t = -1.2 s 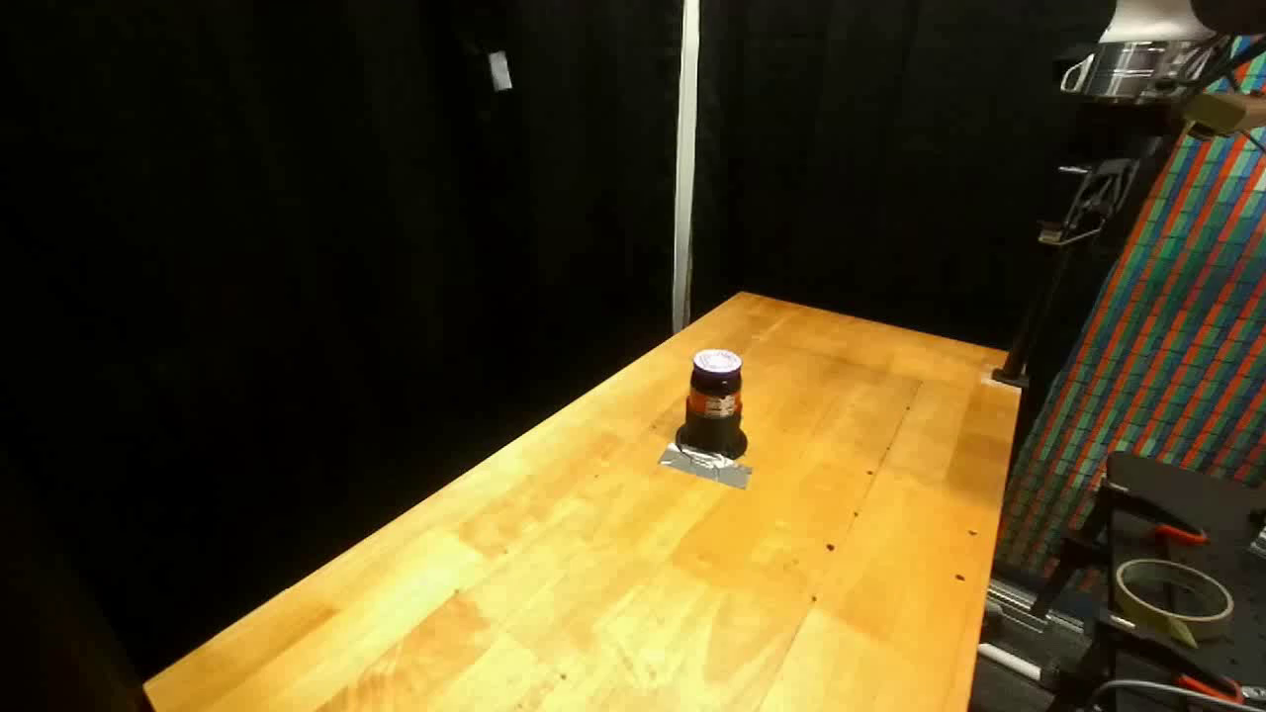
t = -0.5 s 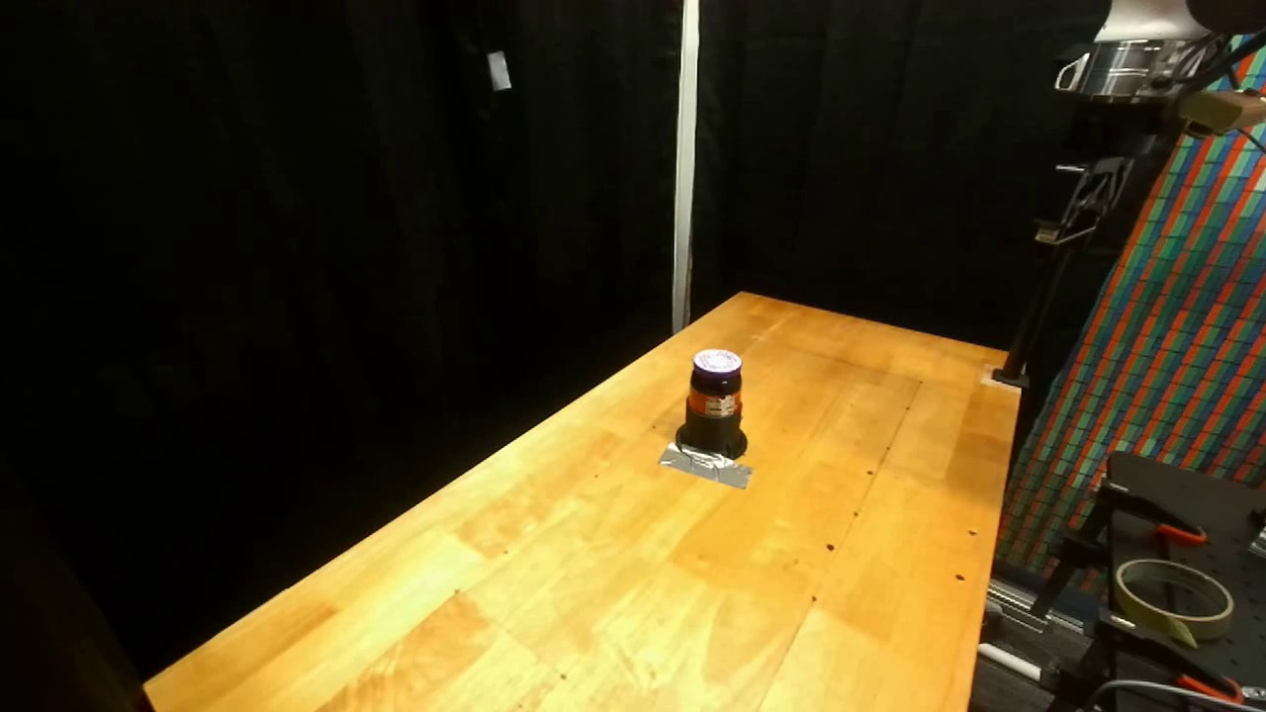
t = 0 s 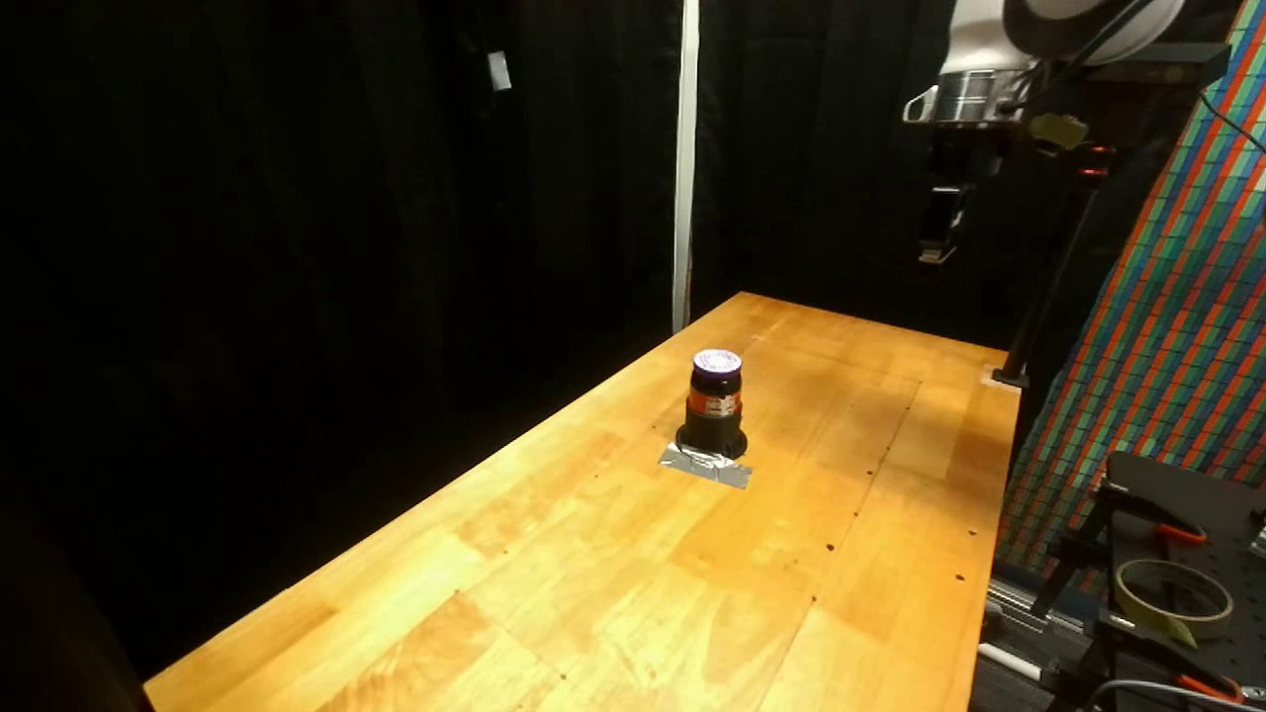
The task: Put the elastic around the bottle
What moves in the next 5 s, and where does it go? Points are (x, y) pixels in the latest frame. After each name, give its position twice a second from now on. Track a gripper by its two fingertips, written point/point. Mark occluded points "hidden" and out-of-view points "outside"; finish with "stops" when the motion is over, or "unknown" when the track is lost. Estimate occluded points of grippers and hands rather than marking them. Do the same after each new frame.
thin rubber band: (936, 245) (815, 285) (744, 311) (709, 329) (701, 344) (694, 359) (690, 356) (687, 349) (708, 354) (729, 366) (733, 364)
gripper: (944, 264)/(932, 278) (822, 290)/(811, 306) (745, 325)/(729, 338) (712, 338)/(689, 349) (704, 368)/(677, 380) (711, 373)/(681, 391) (711, 359)/(681, 382) (706, 351)/(676, 374) (733, 364)/(707, 389) (754, 367)/(741, 390) (763, 349)/(762, 374)

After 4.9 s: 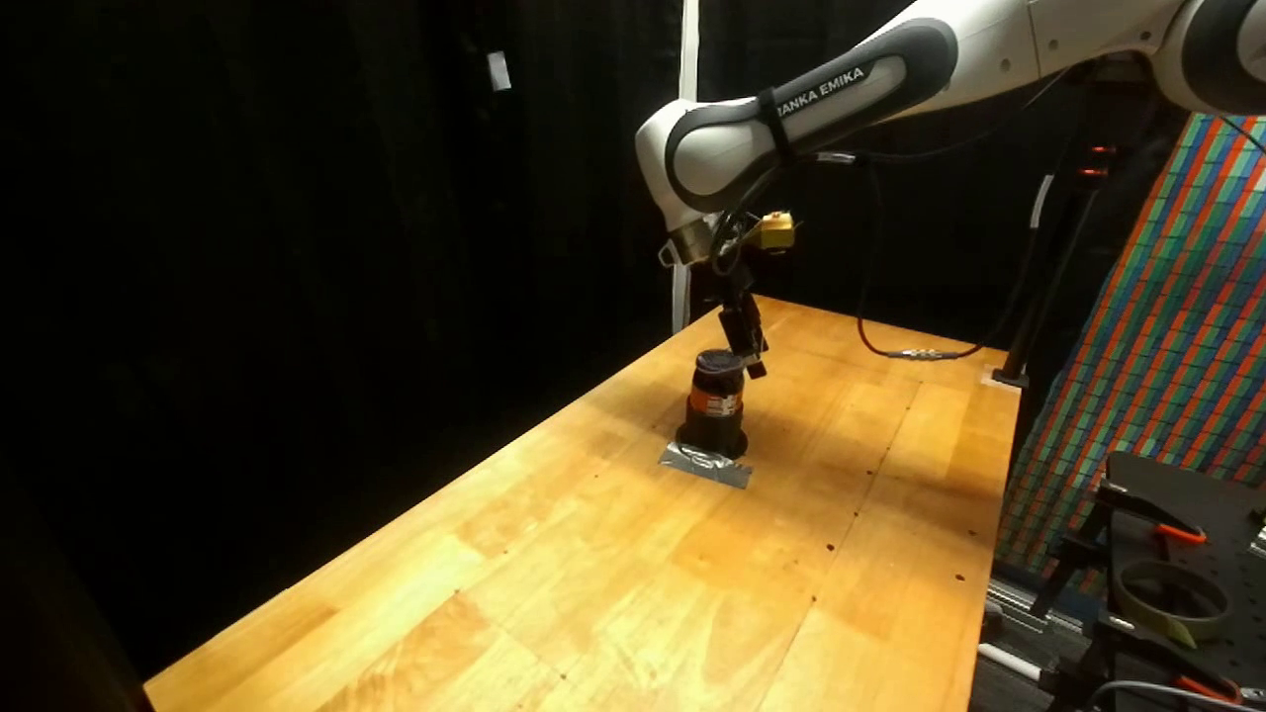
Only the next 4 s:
thin rubber band: (732, 364) (741, 368) (750, 372) (758, 376) (762, 377) (767, 370) (760, 371) (739, 375) (716, 378)
gripper: (764, 350)/(761, 374) (757, 361)/(762, 391) (757, 368)/(764, 403) (792, 374)/(806, 412) (815, 388)/(821, 408) (829, 372)/(830, 378) (825, 387)/(826, 394) (795, 331)/(795, 338) (820, 310)/(814, 340)

